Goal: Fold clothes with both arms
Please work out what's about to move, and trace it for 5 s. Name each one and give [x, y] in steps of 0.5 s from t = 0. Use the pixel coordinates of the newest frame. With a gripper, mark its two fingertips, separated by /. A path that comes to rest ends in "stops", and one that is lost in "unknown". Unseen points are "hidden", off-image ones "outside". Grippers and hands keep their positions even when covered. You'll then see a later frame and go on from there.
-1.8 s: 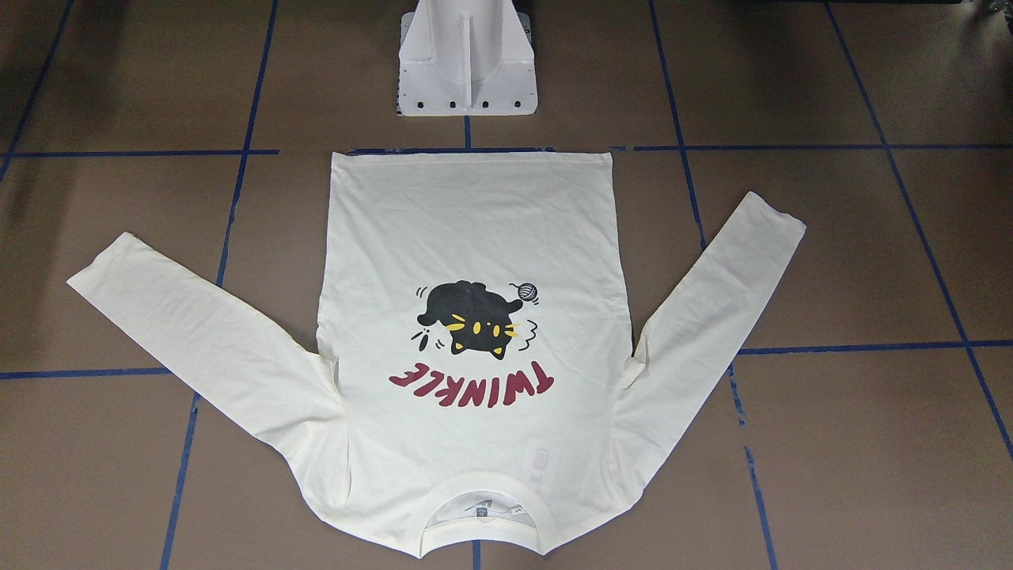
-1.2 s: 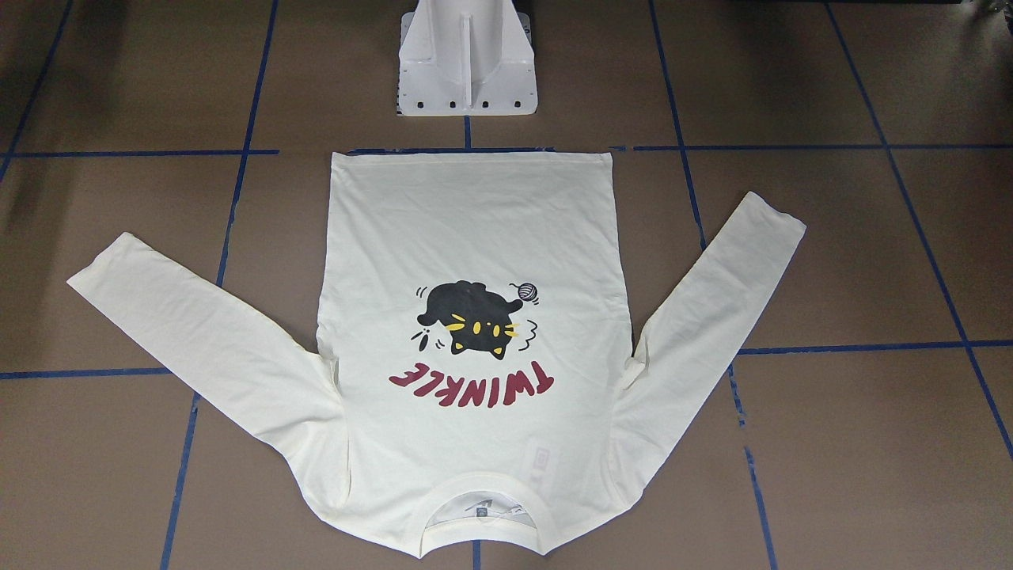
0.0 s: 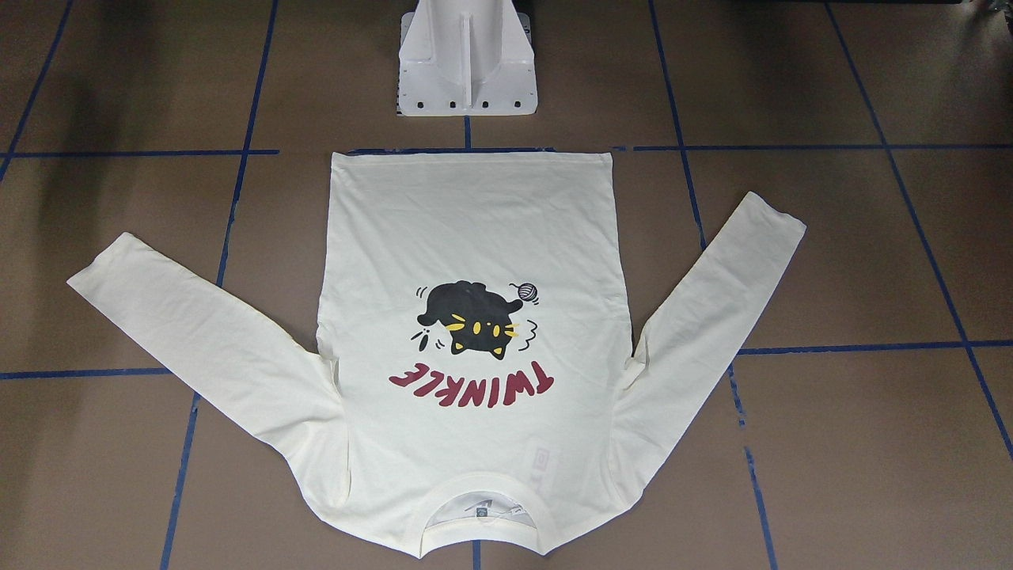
cream long-sleeve cat shirt: [467, 348] [467, 348] [467, 348] [467, 348] [467, 348] [467, 348] [467, 348] [468, 349] [470, 350] [478, 350] [494, 350]
robot's right gripper: outside [70, 261]/[7, 268] [110, 251]/[53, 253] [113, 254]/[58, 255] [122, 256]/[67, 257] [125, 257]/[73, 258] [123, 259]/[86, 260] [115, 258]/[111, 258] [129, 259]/[128, 259] [202, 301]/[201, 301] [344, 387]/[343, 387]

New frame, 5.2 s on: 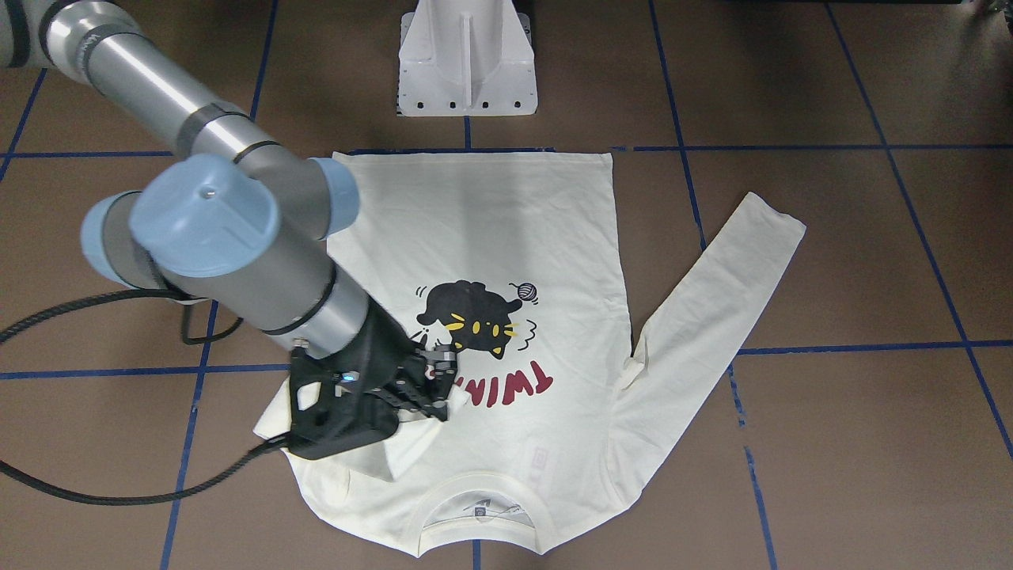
robot's left gripper: outside outside outside outside outside outside/[991, 254] [911, 238]/[867, 252] [800, 217]/[767, 237] [788, 209]/[756, 231] [797, 206]/[766, 228] [796, 205]/[765, 227]
robot's right gripper: [435, 413]/[433, 413] [584, 353]/[583, 354] [604, 336]/[603, 336] [635, 339]/[614, 347] [661, 343]/[596, 358] [572, 360]/[504, 366] [411, 376]/[338, 379] [281, 382]/[205, 388] [271, 378]/[193, 386] stops

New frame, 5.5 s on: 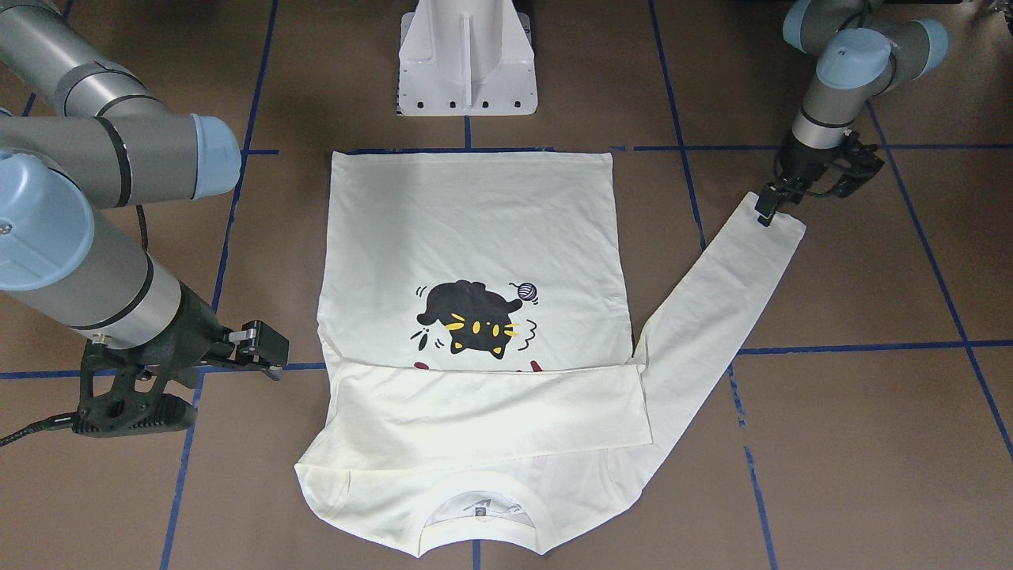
cream long-sleeve cat shirt: [503, 350] [503, 350] [503, 350] [503, 350] [502, 350] [501, 351] [498, 353] [489, 353] [482, 353] [478, 351] [474, 350]
robot's left gripper: [792, 206]/[763, 227] [784, 209]/[761, 227] [776, 210]/[758, 224] [767, 213]/[757, 220] [755, 214]/[754, 215] [754, 232]/[754, 233] [754, 287]/[754, 288] [669, 336]/[667, 336] [502, 355]/[500, 355] [379, 357]/[377, 357] [337, 387]/[317, 389]
robot's right gripper: [277, 374]/[200, 381] [277, 373]/[200, 381] [275, 373]/[198, 381] [273, 373]/[196, 381] [271, 374]/[194, 381] [233, 363]/[158, 368] [175, 335]/[104, 338] [128, 304]/[58, 305] [116, 301]/[46, 302] stops

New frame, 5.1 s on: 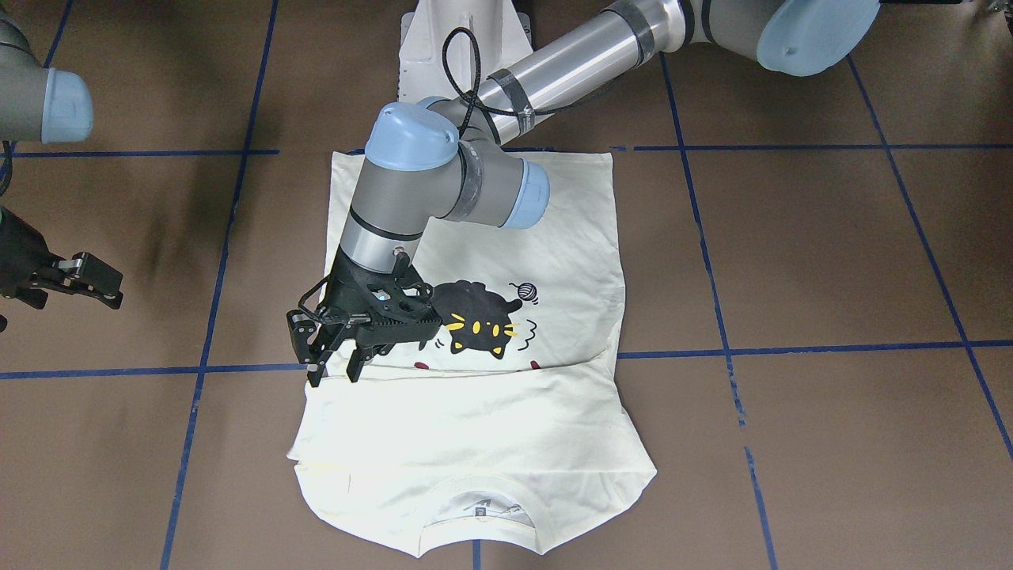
robot's left gripper: [339, 385]/[311, 388] [398, 372]/[330, 373] [535, 352]/[473, 349] [658, 291]/[597, 279] [679, 273]/[617, 258] [679, 272]/[616, 256] [679, 273]/[616, 256] [680, 274]/[617, 258] [661, 247]/[605, 241] [613, 166]/[566, 170] [618, 151]/[578, 159]
robot's right gripper: [118, 303]/[48, 303] [147, 297]/[78, 299] [250, 255]/[190, 254] [313, 201]/[262, 200] [354, 167]/[307, 165] [358, 159]/[315, 157] [348, 162]/[328, 161] [340, 162]/[339, 162] [340, 161]/[339, 161] [347, 150]/[346, 150] [350, 149]/[349, 149]

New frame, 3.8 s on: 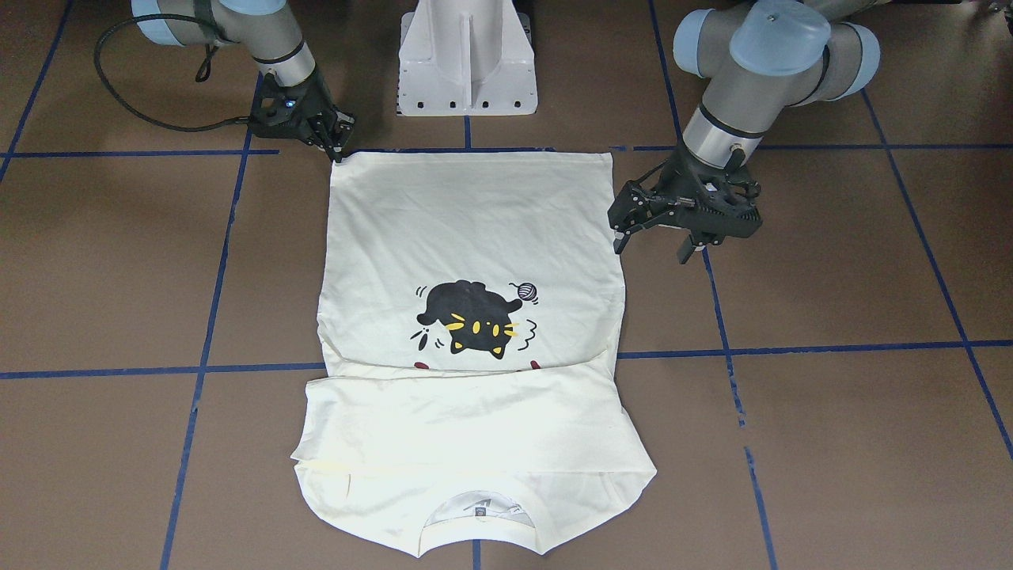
cream long-sleeve cat shirt: [473, 350] [473, 349] [473, 349] [473, 348] [473, 348] [473, 347] [470, 328] [466, 304] [462, 281] stops
robot's left gripper: [676, 264]/[617, 254] [624, 189]/[575, 190] [614, 151]/[572, 158] [626, 153]/[588, 163] [623, 155]/[591, 165] [615, 158]/[593, 165] [600, 161]/[599, 161] [598, 144]/[597, 144] [582, 91]/[581, 91] [572, 52]/[571, 52] [586, 73]/[585, 74]
robot's right gripper: [340, 162]/[339, 162] [344, 154]/[343, 154] [349, 148]/[348, 148] [350, 149]/[349, 149] [349, 150]/[348, 150] [347, 151]/[345, 151] [344, 152]/[342, 152] [334, 146]/[332, 146] [310, 98]/[309, 98] [306, 62]/[305, 62] [294, 105]/[293, 105]

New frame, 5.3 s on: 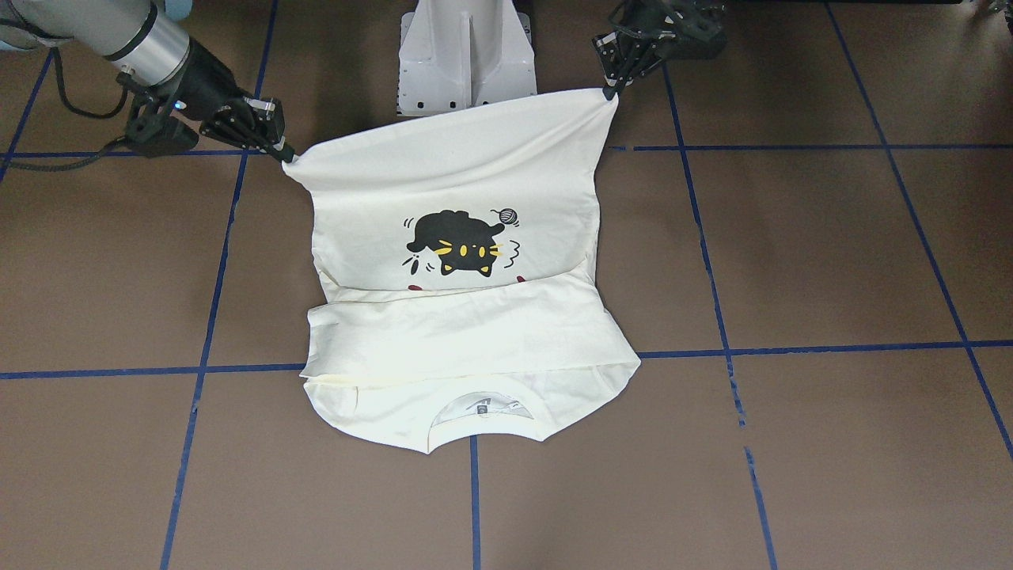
cream long-sleeve cat shirt: [462, 280] [467, 306] [472, 331] [472, 338] stops
robot's left gripper: [607, 100]/[606, 101] [625, 188]/[624, 188] [650, 309]/[649, 309] [663, 366]/[662, 366] [656, 374]/[655, 375] [652, 375]/[650, 376] [662, 370]/[637, 379] [666, 353]/[621, 366] [659, 328]/[606, 342] [655, 323]/[601, 337] [653, 323]/[599, 336]
robot's right gripper: [292, 162]/[291, 162] [290, 267]/[289, 267] [313, 368]/[312, 368] [295, 401]/[293, 401] [293, 410]/[292, 410] [301, 407]/[299, 407] [314, 407]/[289, 403] [343, 371]/[289, 367] [344, 299]/[293, 300] [344, 282]/[296, 283] [332, 273]/[320, 274]

